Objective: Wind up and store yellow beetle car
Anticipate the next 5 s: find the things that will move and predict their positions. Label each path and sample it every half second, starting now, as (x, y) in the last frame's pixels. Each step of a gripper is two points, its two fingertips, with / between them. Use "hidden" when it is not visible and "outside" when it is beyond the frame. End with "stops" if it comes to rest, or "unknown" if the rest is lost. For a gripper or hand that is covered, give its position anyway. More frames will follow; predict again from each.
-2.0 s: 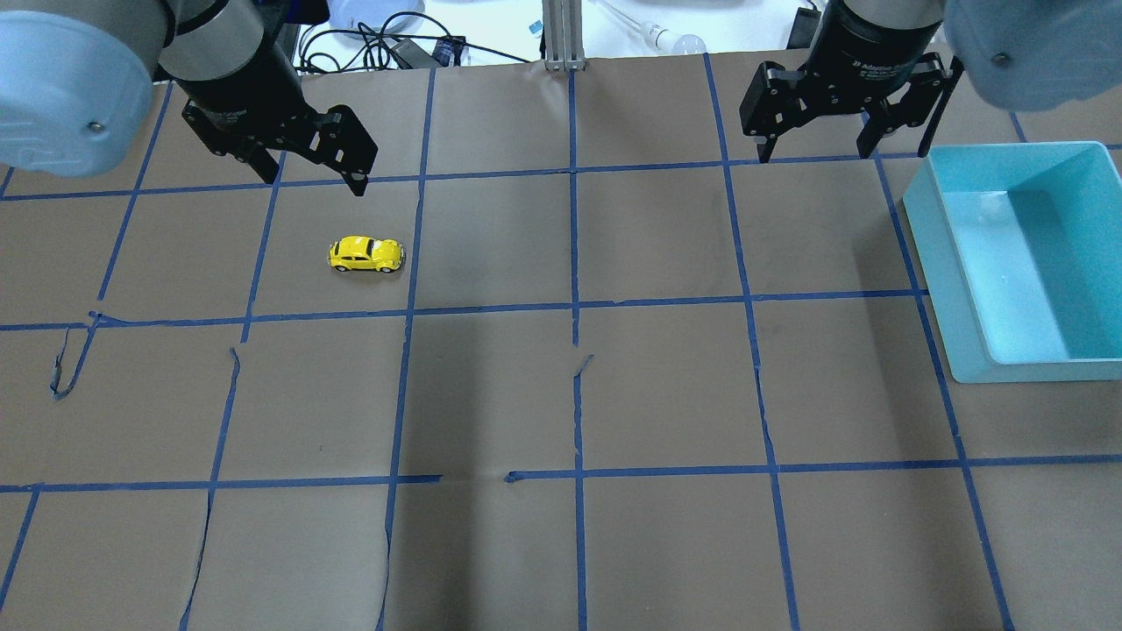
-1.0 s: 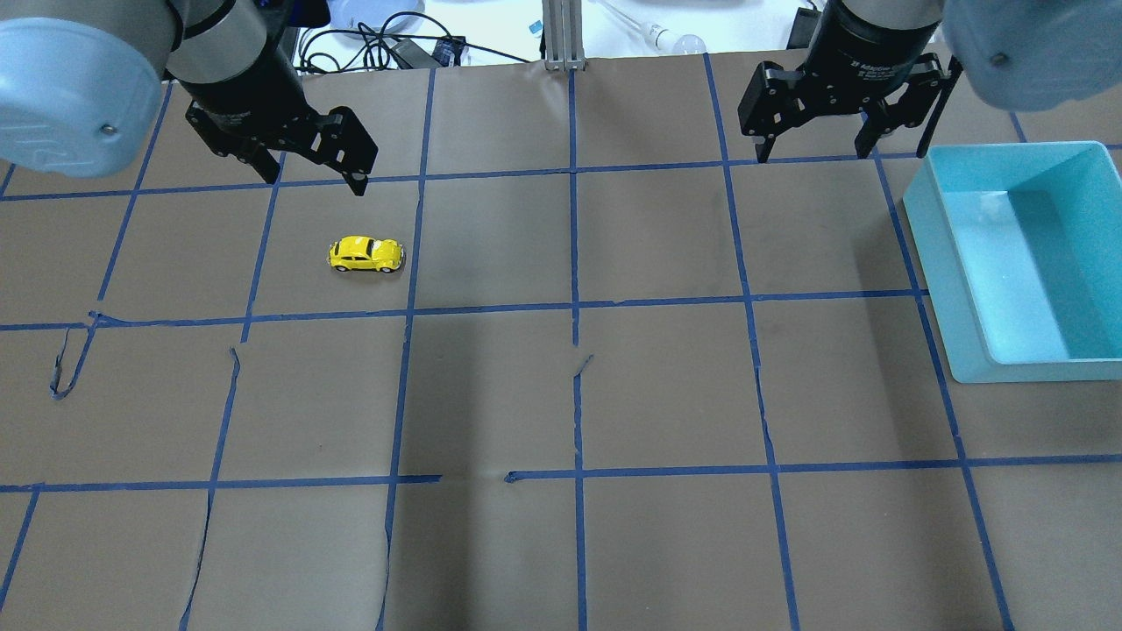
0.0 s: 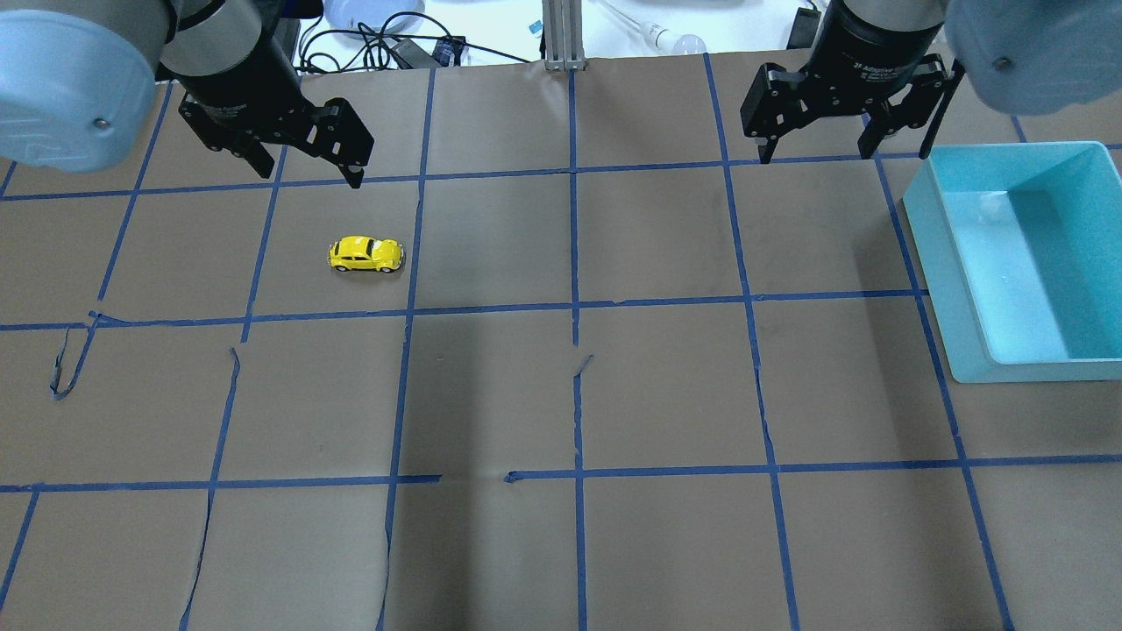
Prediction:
robot's left gripper: (273, 172)/(355, 180) (268, 176)/(351, 183) (273, 178)/(355, 186) (276, 179)/(358, 188) (275, 176)/(357, 185) (273, 175)/(357, 184) (275, 178)/(358, 186) (287, 185)/(369, 176) (308, 205)/(379, 169) (336, 221)/(388, 174) (338, 243)/(377, 193)

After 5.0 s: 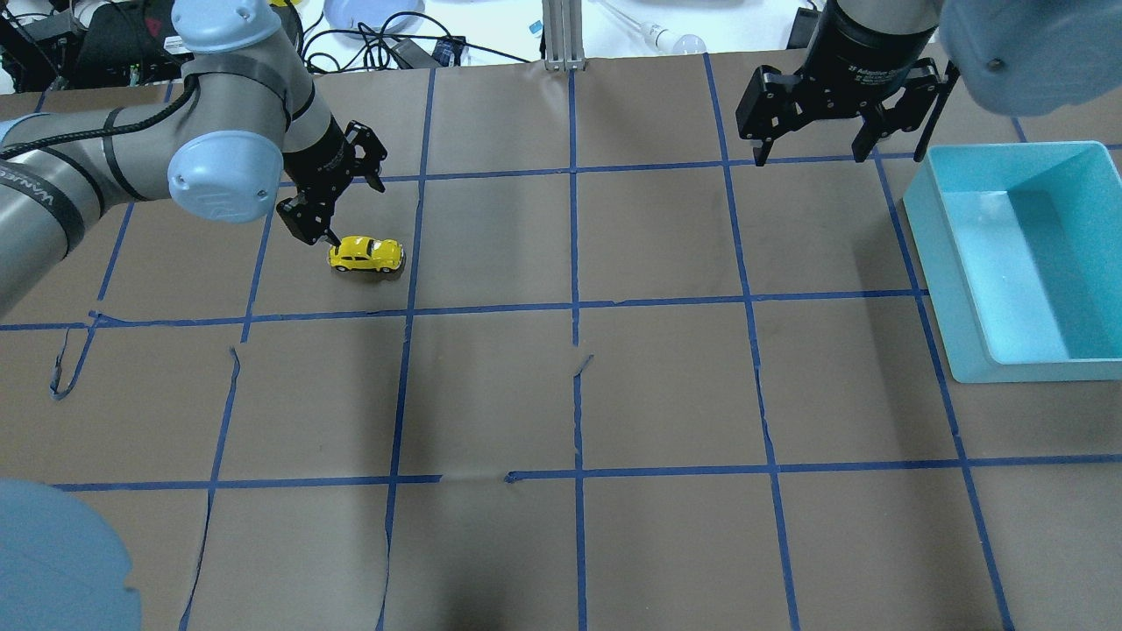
robot's left gripper: (338, 242)/(378, 192) (347, 265)/(380, 216) (341, 267)/(369, 218) (359, 270)/(380, 220) (355, 272)/(374, 223) (353, 271)/(369, 221) (357, 268)/(370, 230) (361, 261)/(369, 237) stops

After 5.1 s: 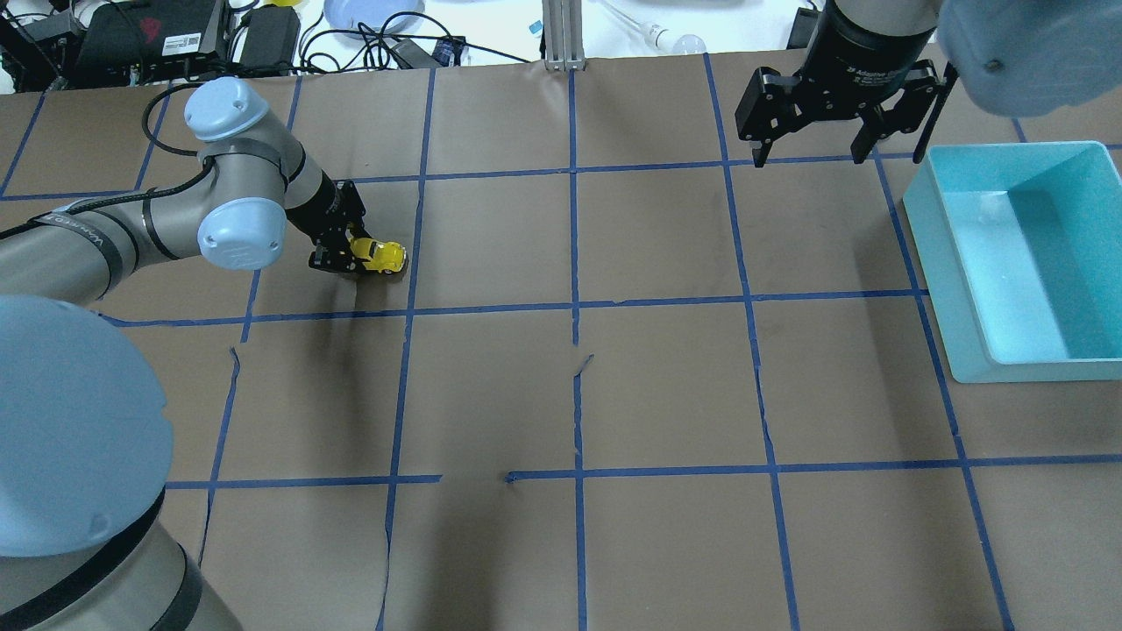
yellow beetle toy car: (373, 254) (372, 255) (364, 256) (354, 256) (347, 256) (341, 256) (335, 256) (328, 256) (323, 258) (339, 258) (386, 259)
robot's left gripper: (363, 269)/(369, 245) (364, 272)/(370, 248) (356, 272)/(362, 248) (343, 271)/(349, 247) (339, 272)/(344, 248) (332, 271)/(337, 247) (328, 272)/(333, 248) (320, 272)/(325, 248) (316, 274)/(321, 250) (307, 264)/(313, 234) (293, 253)/(302, 200)

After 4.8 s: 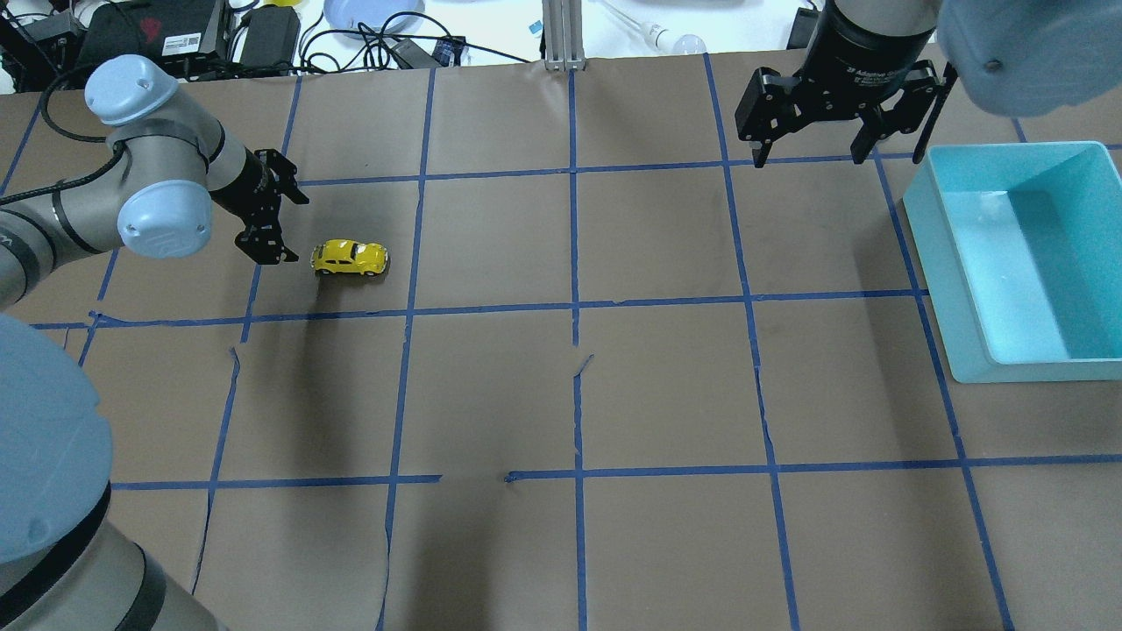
yellow beetle toy car: (349, 258) (459, 263) (563, 266) (624, 268) (631, 268) (631, 268) (631, 268) (631, 268) (631, 268) (631, 267) (638, 253)
robot's left gripper: (296, 257)/(304, 206) (289, 249)/(299, 194) (281, 234)/(301, 179) (287, 209)/(337, 162) (273, 182)/(348, 162) (261, 170)/(342, 171) (285, 181)/(368, 188) (290, 182)/(372, 186) (279, 199)/(363, 202) stops
robot's right gripper: (761, 159)/(852, 156) (761, 159)/(852, 156) (761, 159)/(852, 156) (762, 159)/(853, 155) (765, 157)/(856, 154) (743, 170)/(825, 168) (662, 183)/(728, 169) (600, 233)/(641, 193) (624, 273)/(624, 220) (637, 280)/(629, 232) (642, 266)/(638, 241)

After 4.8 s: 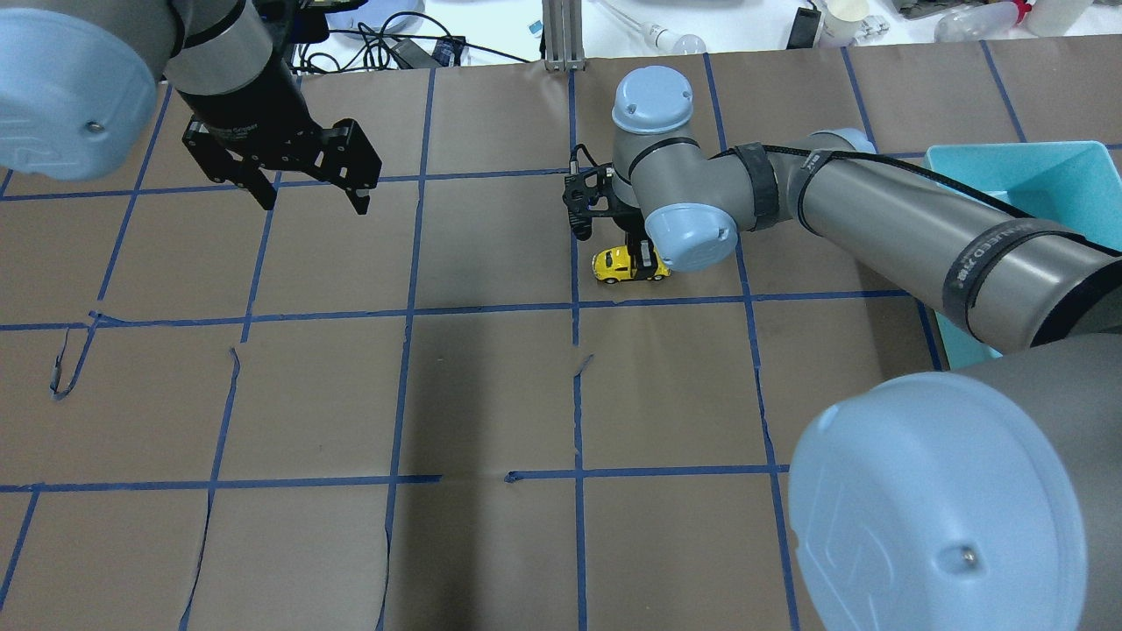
yellow beetle toy car: (631, 265) (653, 229) (761, 212) (883, 198) (1003, 185) (1006, 244) (1003, 277) stops
robot's right gripper: (640, 272)/(634, 240) (659, 240)/(655, 215) (767, 183)/(762, 157) (925, 158)/(918, 130) (1028, 194)/(1016, 168) (1029, 254)/(1016, 228) (1044, 252)/(1024, 202) (1032, 178)/(1038, 111) (953, 147)/(999, 89) (811, 146)/(888, 108) (733, 159)/(820, 137)

